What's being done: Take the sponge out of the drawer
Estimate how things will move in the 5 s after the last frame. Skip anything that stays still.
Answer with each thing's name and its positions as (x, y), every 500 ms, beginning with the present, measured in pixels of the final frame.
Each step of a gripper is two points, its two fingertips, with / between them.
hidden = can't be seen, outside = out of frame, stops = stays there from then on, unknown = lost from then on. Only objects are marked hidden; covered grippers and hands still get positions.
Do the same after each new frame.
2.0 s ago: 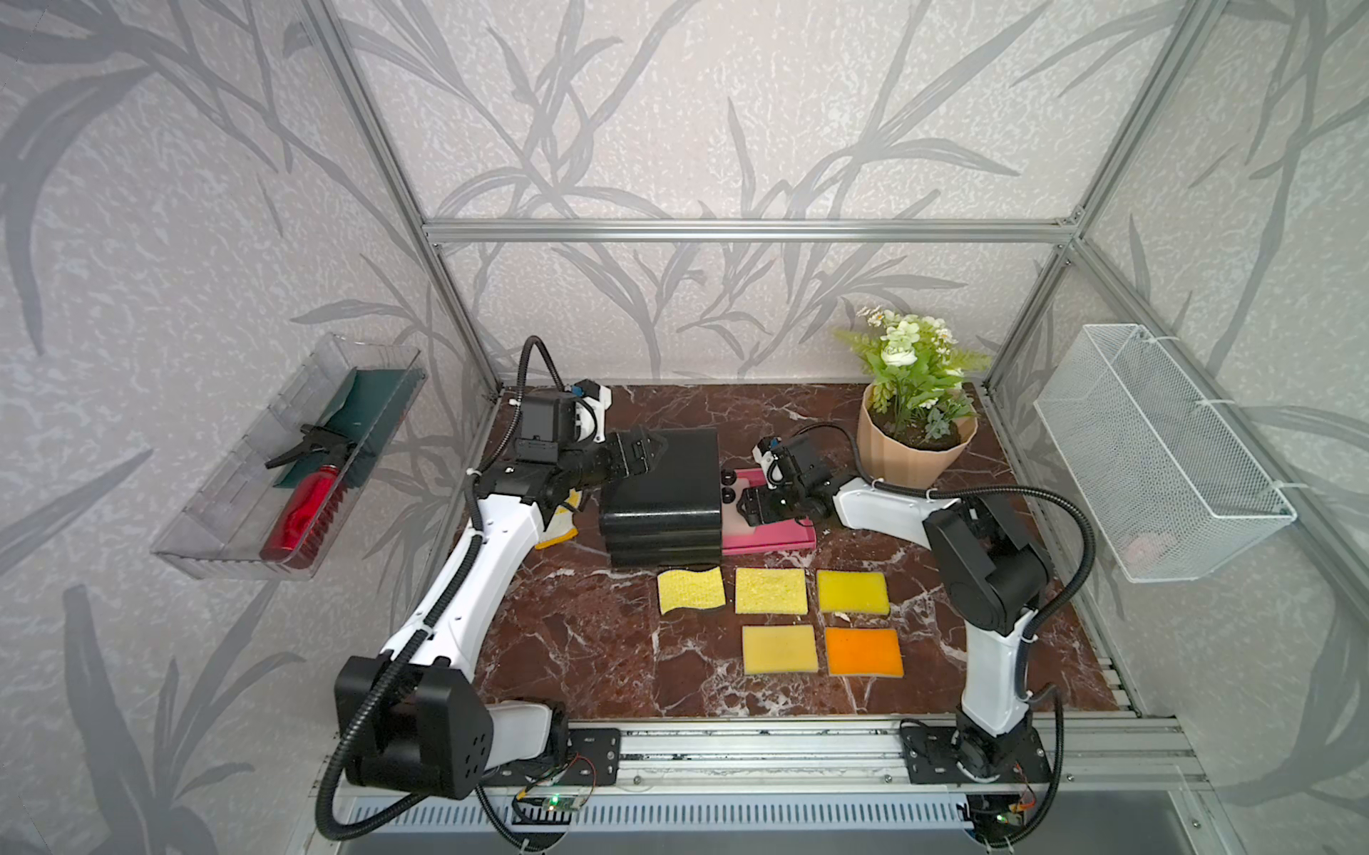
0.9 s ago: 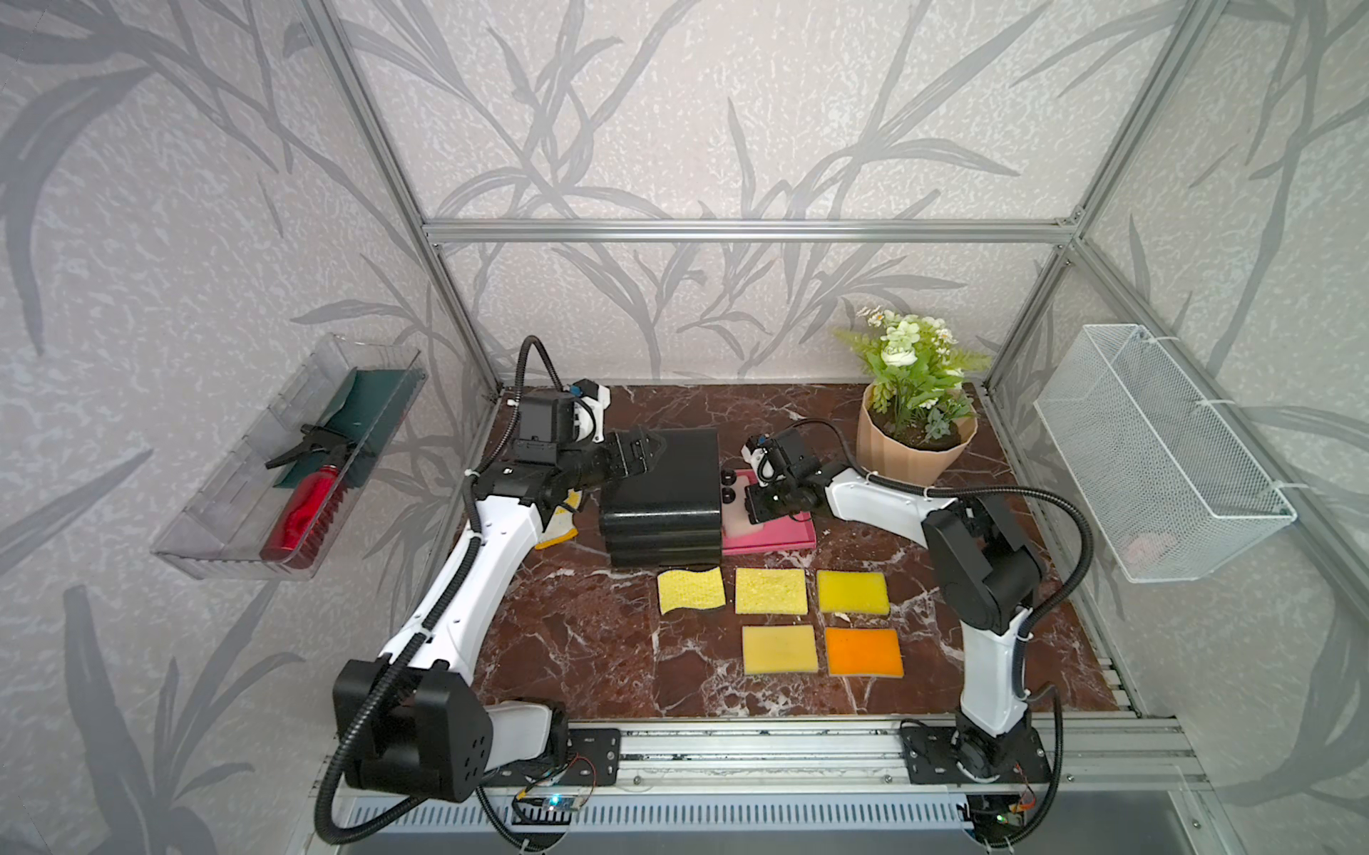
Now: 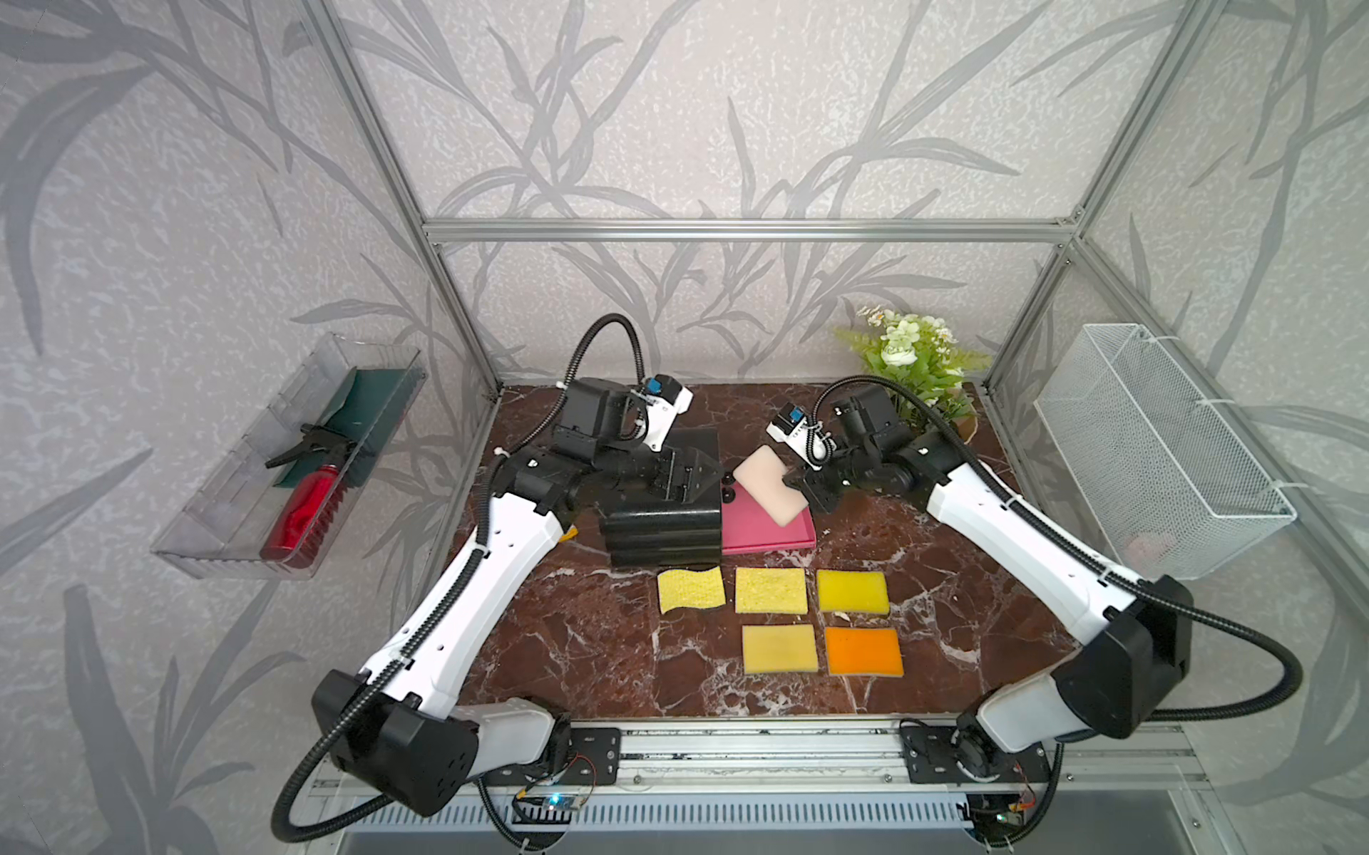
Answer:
pale pink sponge: (772, 485) (768, 522) (766, 521) (763, 519) (747, 528) (720, 576) (705, 633) (696, 648) stops
robot's left gripper: (684, 457)/(720, 470) (731, 496)/(753, 510) (731, 499)/(752, 512) (742, 507)/(744, 507) (721, 510)/(723, 510) (693, 575)/(694, 576) (679, 647)/(680, 647) (673, 650)/(675, 650) (662, 656)/(673, 654) (644, 655)/(671, 651) (639, 551)/(702, 555)
robot's right gripper: (784, 483)/(785, 481) (776, 514)/(776, 513) (776, 514)/(776, 513) (772, 514)/(773, 513) (769, 509)/(800, 474) (782, 510)/(824, 489) (785, 510)/(829, 496) (784, 512)/(828, 498) (782, 513)/(826, 500) (781, 515)/(824, 502) (796, 503)/(842, 497)

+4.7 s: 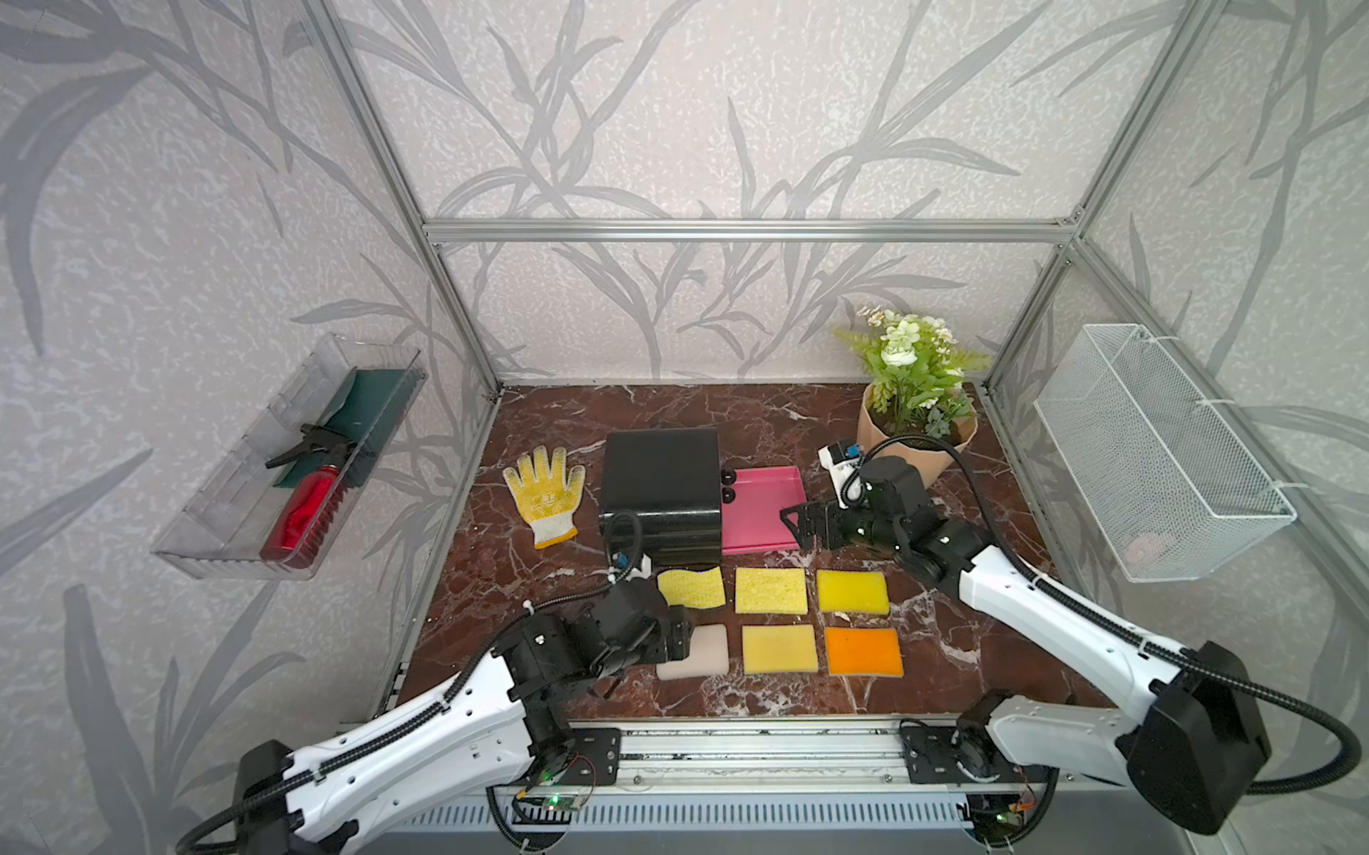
pink drawer with black knob: (766, 511) (766, 511) (766, 511) (763, 512) (740, 514) (706, 515) (689, 515) (689, 515) (689, 515) (679, 515) (674, 515)
robot's left gripper: (639, 628)/(691, 624) (613, 509)/(676, 508) (602, 479)/(658, 469) (613, 473)/(665, 463) (628, 469)/(675, 460) (635, 467)/(680, 459) (637, 468)/(681, 459) (637, 467)/(682, 458) (637, 467)/(682, 458) (638, 467)/(682, 458) (625, 475)/(674, 471)
robot's right gripper: (782, 515)/(827, 503) (805, 497)/(850, 494) (829, 501)/(878, 503) (820, 525)/(868, 522) (787, 518)/(833, 514) (742, 521)/(784, 513) (721, 520)/(761, 512) (742, 519)/(786, 508) (743, 531)/(786, 520) (719, 534)/(760, 521) (741, 511)/(786, 496)

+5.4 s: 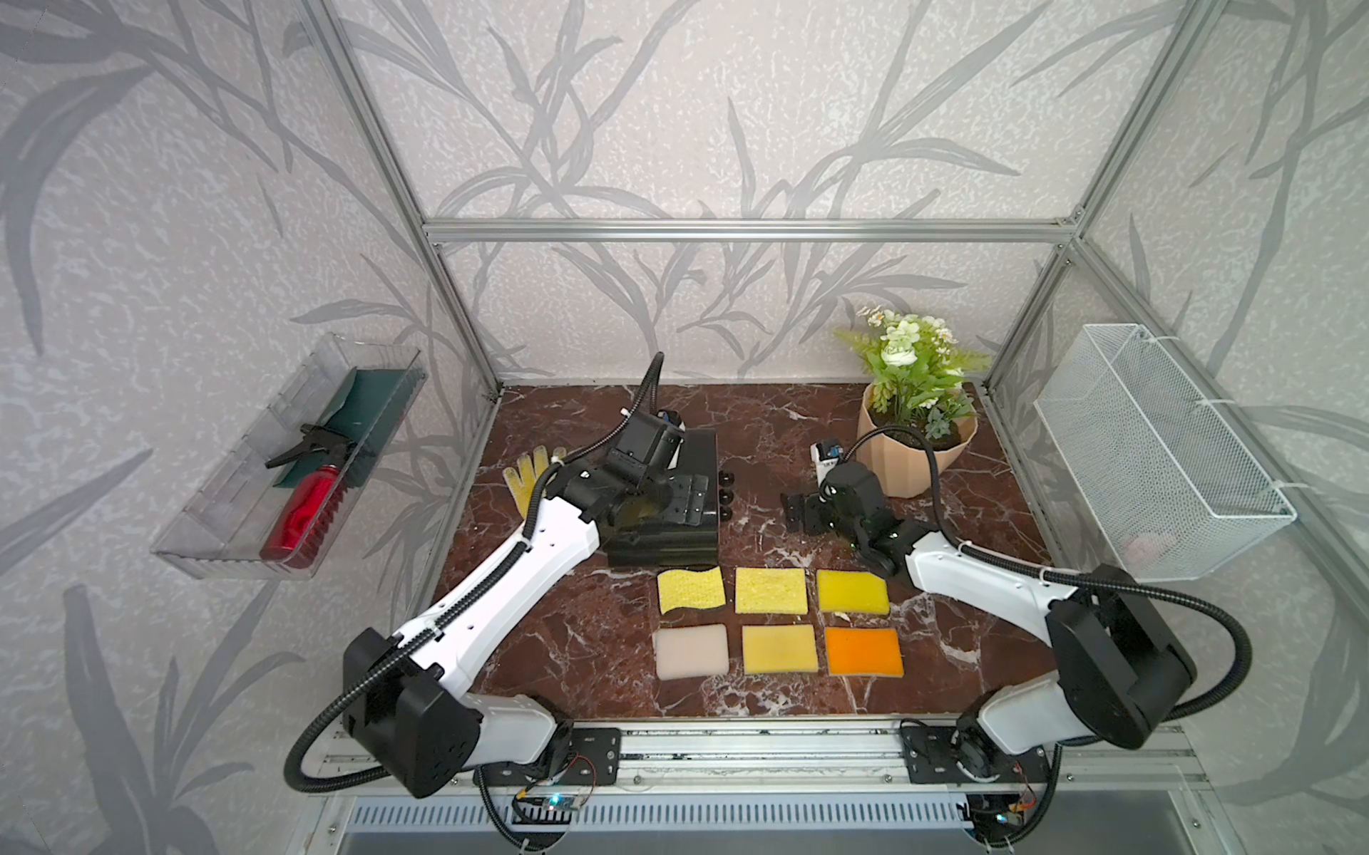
robot's left gripper: (651, 487)/(703, 497) (626, 491)/(685, 503) (517, 487)/(577, 469) (520, 515)/(568, 491) (549, 503)/(596, 491) (535, 506)/(586, 495) stops
robot's right gripper: (783, 497)/(832, 487) (804, 502)/(855, 492) (838, 501)/(893, 495) (848, 503)/(903, 498) (877, 497)/(934, 496) (900, 516)/(959, 517) (891, 519)/(947, 518) (873, 507)/(926, 499) (882, 493)/(935, 489) stops

